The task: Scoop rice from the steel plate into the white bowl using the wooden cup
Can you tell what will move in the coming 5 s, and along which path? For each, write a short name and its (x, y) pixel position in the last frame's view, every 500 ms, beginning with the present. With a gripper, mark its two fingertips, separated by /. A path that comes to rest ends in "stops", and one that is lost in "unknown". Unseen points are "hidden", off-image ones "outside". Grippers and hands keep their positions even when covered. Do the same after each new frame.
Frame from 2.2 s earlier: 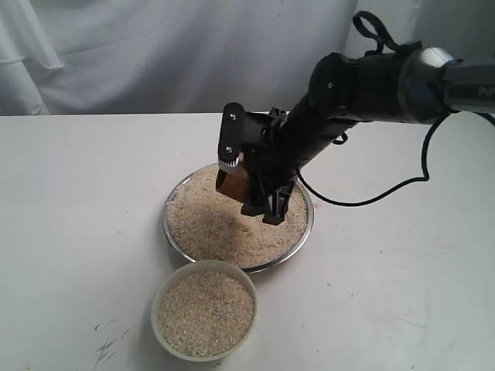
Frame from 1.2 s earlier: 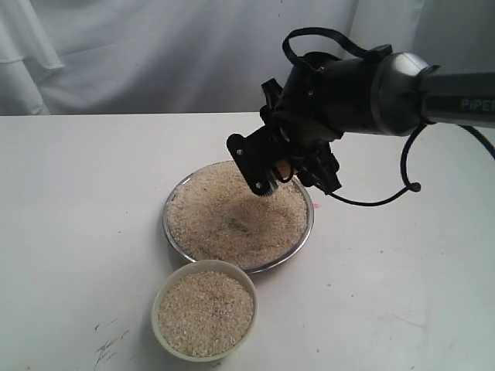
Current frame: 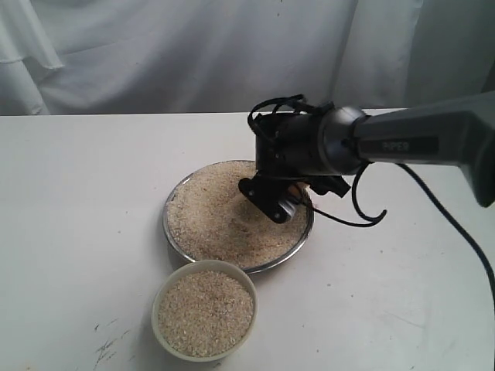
wooden cup: (290, 192) (268, 209) (259, 215) (250, 215) (245, 212) (241, 209) (239, 206) (235, 203) (237, 189) (242, 169) (247, 149)
robot's right gripper: (323, 170)/(288, 142) (302, 182)/(265, 158) (289, 199)/(255, 172) (277, 216)/(247, 183) (268, 218)/(247, 180) (253, 222)/(236, 182) (249, 225)/(239, 184) (241, 226)/(238, 184) (241, 223)/(245, 183) (245, 187)/(254, 148) (251, 186)/(258, 145)

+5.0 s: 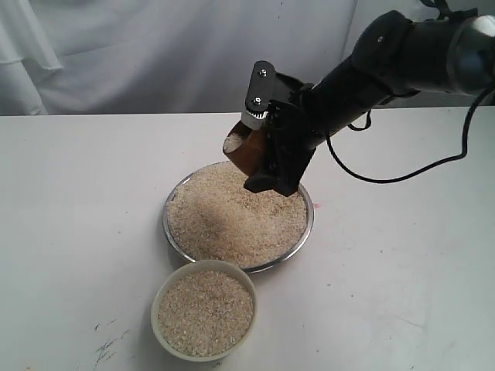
wooden cup: (247, 149) (248, 196) (240, 243) (230, 274) (233, 278) (235, 281) (233, 281) (231, 279) stops
robot's right gripper: (251, 186)/(258, 145) (267, 229)/(268, 181) (246, 285)/(240, 226) (255, 307)/(242, 245) (264, 303)/(250, 241) (266, 299)/(250, 238) (262, 297)/(244, 235) (264, 290)/(242, 230) (267, 284)/(244, 225) (268, 278)/(242, 220) (268, 279)/(239, 222)

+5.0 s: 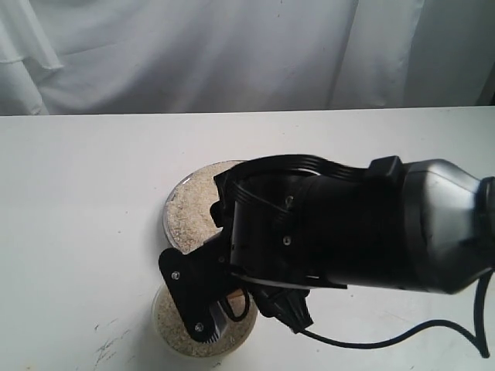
wooden cup: (229, 278) (227, 279) (224, 277) (221, 278) (219, 276) (214, 271) (210, 267) (207, 267) (205, 270) (209, 272) (213, 269)
robot's right gripper: (268, 279)/(239, 222) (269, 277)/(237, 223) (271, 280)/(235, 229) (266, 273)/(226, 225) (265, 262)/(222, 218) (264, 256)/(217, 215) (259, 243)/(208, 208) (252, 238)/(197, 208) (255, 237)/(198, 210) (260, 250)/(205, 217) (255, 259)/(206, 215)

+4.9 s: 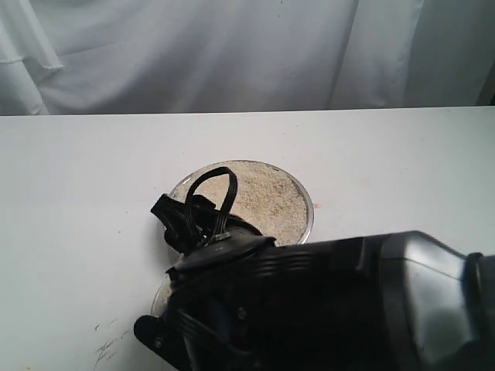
wooden cup: (210, 280) (220, 227) (247, 168) (283, 131) (278, 139) (270, 145) (273, 156) (272, 174) (271, 188) (269, 192) (262, 196)
robot's right gripper: (256, 261)/(204, 222) (250, 253)/(233, 186) (224, 201)/(253, 146) (290, 149)/(300, 97) (300, 142)/(289, 95) (286, 138)/(260, 99) (295, 143)/(263, 112) (300, 151)/(266, 124) (293, 160)/(258, 135) (292, 164)/(258, 138) (287, 169)/(253, 143)

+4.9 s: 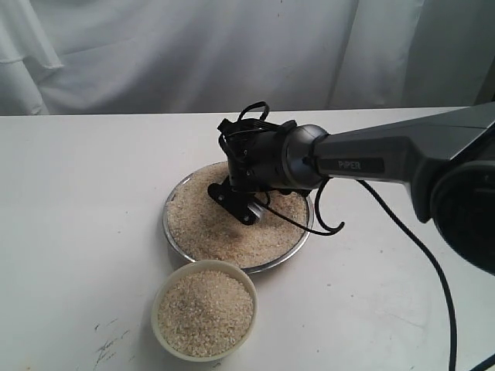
wooden cup: (263, 195) (258, 200) (252, 205) (248, 208) (243, 211) (239, 213) (238, 212) (236, 212) (237, 203) (237, 196) (235, 174)
robot's right gripper: (286, 168)/(252, 142) (288, 174)/(253, 148) (278, 179)/(243, 153) (274, 187)/(240, 159) (266, 193)/(233, 164) (263, 201)/(231, 170) (263, 205)/(235, 171) (259, 207)/(236, 170) (254, 206)/(240, 165) (249, 210)/(242, 168) (247, 199)/(246, 157)

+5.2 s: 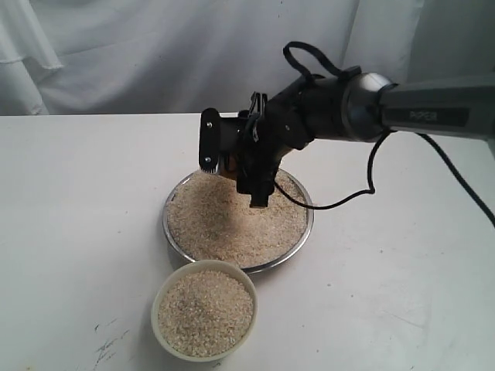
wooden cup: (234, 164) (251, 149) (251, 194) (232, 266) (223, 272) (222, 274) (221, 276) (218, 274) (218, 274) (217, 274) (213, 274)
robot's right gripper: (244, 183)/(245, 139) (267, 175)/(269, 127) (280, 239)/(272, 182) (263, 282)/(243, 221) (259, 272)/(234, 213) (262, 265)/(232, 207) (263, 276)/(225, 225) (263, 269)/(221, 221) (269, 263)/(224, 218) (268, 261)/(222, 219) (263, 259)/(215, 218)

